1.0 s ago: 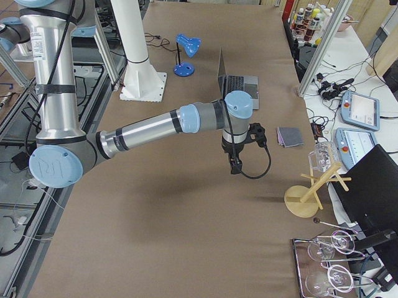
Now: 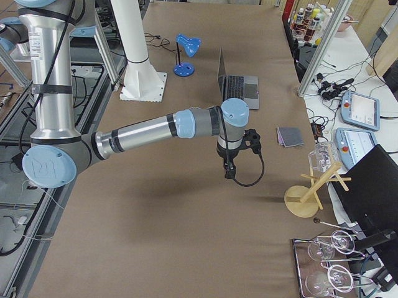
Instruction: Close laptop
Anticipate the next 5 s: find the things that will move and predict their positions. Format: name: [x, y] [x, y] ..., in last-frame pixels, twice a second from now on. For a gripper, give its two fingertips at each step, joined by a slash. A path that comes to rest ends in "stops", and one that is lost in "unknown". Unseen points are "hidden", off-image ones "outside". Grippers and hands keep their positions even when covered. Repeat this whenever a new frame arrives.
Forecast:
left gripper: [229, 179]/[229, 176] [228, 167]/[228, 165] [226, 156]/[226, 153] [220, 136]/[220, 133] [208, 104]/[208, 102] [204, 92]/[204, 90] [204, 87]/[204, 85] [205, 82]/[205, 80] [209, 81]/[209, 79] [215, 79]/[215, 77] [226, 78]/[226, 76]
right gripper: outside outside outside outside [219, 28]/[220, 27] [218, 35]/[218, 33] [216, 44]/[217, 43] [215, 52]/[215, 51] [217, 50]/[218, 49] [222, 49]/[223, 48] [231, 51]/[232, 50]

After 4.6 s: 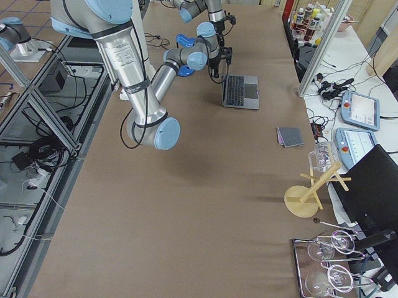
grey laptop: [236, 84] [238, 85] [239, 86] [240, 88] [241, 89] stops
left gripper: [216, 78]/[216, 76] [228, 78]/[228, 76] [241, 78]/[241, 76] [244, 82]/[244, 80] [248, 85]/[248, 83] [251, 89]/[251, 88] [254, 98]/[254, 96] [238, 141]/[238, 139] [226, 173]/[226, 170] [223, 175]/[223, 173] [220, 178]/[220, 175]
right gripper: [223, 49]/[223, 48] [232, 51]/[233, 50] [242, 53]/[243, 52] [245, 57]/[245, 56] [248, 61]/[248, 60] [248, 59]/[248, 58] [231, 25]/[232, 24] outside outside outside outside

